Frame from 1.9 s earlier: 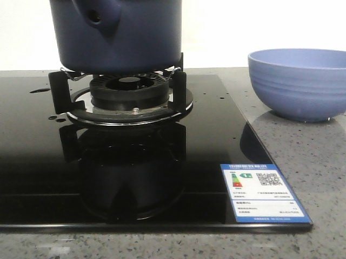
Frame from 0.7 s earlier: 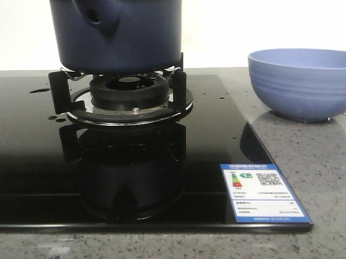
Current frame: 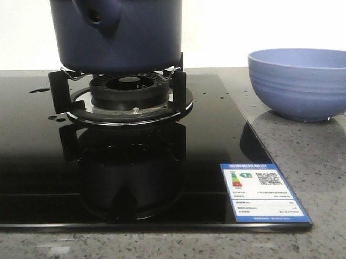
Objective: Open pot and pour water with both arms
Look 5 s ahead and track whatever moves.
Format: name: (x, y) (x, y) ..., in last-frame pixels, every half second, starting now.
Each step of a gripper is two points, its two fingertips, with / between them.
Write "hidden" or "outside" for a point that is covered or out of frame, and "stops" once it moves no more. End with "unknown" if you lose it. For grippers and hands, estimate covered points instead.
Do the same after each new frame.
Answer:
light blue ribbed bowl: (303, 84) (303, 84) (303, 84) (303, 84) (303, 84) (303, 84) (303, 84) (303, 84) (304, 82) (306, 76) (303, 53)

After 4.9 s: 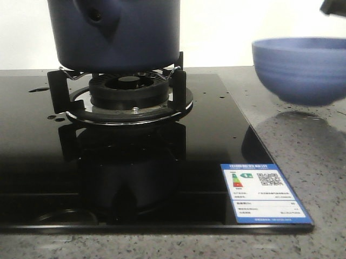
light blue ribbed bowl: (307, 70) (291, 2) hidden hidden hidden hidden hidden hidden hidden hidden (302, 63)
right black gripper: (344, 63)/(345, 65) outside outside outside outside outside outside outside outside outside (341, 56)/(345, 59)

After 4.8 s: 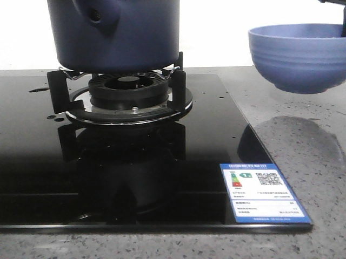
light blue ribbed bowl: (302, 57) (302, 72) (302, 78) stops
right black gripper: (342, 50)/(345, 53) (340, 66)/(345, 69) (332, 38)/(345, 43) outside outside outside outside outside outside outside outside

